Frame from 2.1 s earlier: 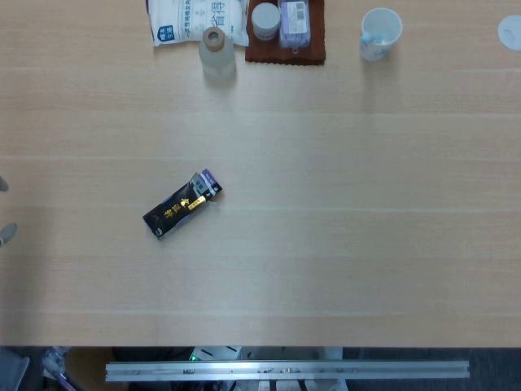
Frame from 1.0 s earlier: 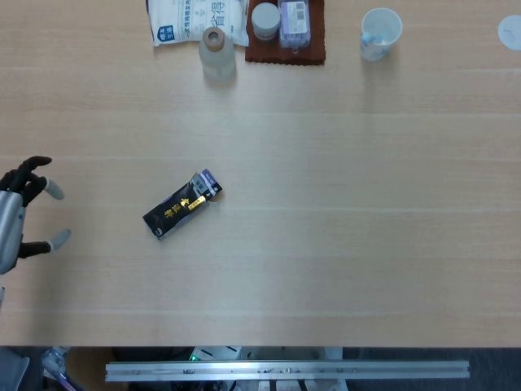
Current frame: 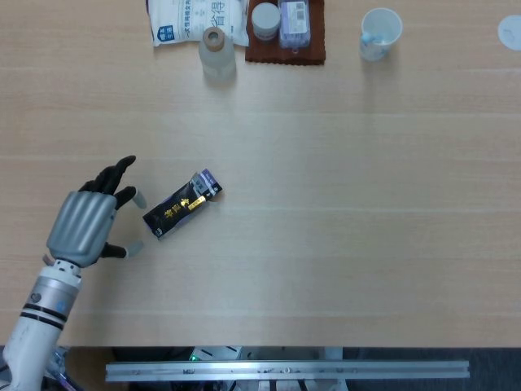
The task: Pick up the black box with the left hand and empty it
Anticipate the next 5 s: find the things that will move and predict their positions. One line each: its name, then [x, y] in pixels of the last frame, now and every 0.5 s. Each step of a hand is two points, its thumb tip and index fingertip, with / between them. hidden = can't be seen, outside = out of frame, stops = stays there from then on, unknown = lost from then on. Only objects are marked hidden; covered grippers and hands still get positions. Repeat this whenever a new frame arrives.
left robot hand: [142, 243]/[144, 207] [154, 245]/[160, 194] [168, 244]/[177, 182] [177, 244]/[186, 178] [177, 240]/[184, 175] [169, 233]/[174, 170] [156, 222]/[161, 160] [154, 228]/[161, 171] [156, 230]/[166, 174] [155, 231]/[165, 178] [154, 219]/[165, 180]

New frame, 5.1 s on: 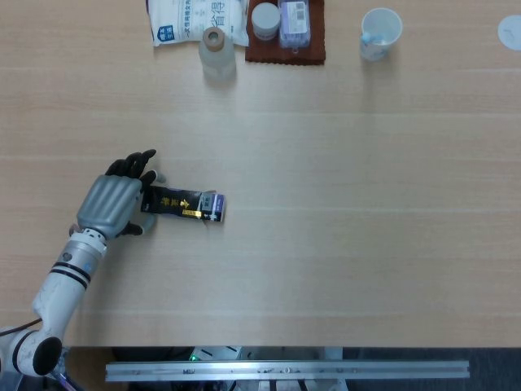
black cardboard box: [182, 204] [182, 204] [171, 201] [147, 188] [131, 175] [125, 171] [116, 167] [100, 161] [94, 162] [92, 165] [89, 162]
left robot hand: [154, 217]/[164, 181] [154, 217]/[163, 186] [141, 210]/[154, 181] [117, 194]/[133, 168] [104, 183]/[119, 158] [99, 179]/[113, 155] [90, 174]/[105, 151] [76, 168]/[90, 145] [70, 169]/[83, 145] [68, 171]/[80, 147] [64, 171]/[75, 148]

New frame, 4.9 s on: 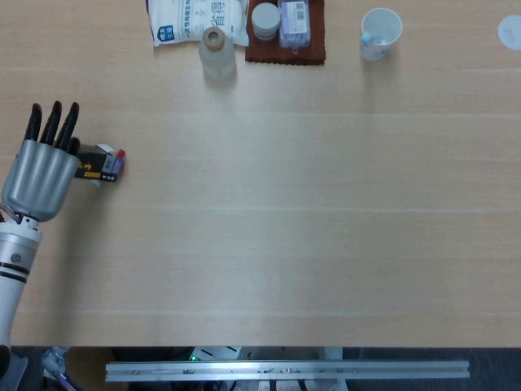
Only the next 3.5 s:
black cardboard box: [90, 162] [85, 164] [64, 154] [80, 182] [108, 197] [119, 205] stops
small black bottle with red cap: [101, 162] [100, 163] [107, 143] stops
left robot hand: [66, 171]/[77, 148] [59, 172]/[69, 147] [38, 163]/[49, 138] [48, 196]/[57, 166] [78, 216]/[83, 181] [86, 219]/[88, 176] [67, 188]/[62, 143] [28, 182]/[21, 143]

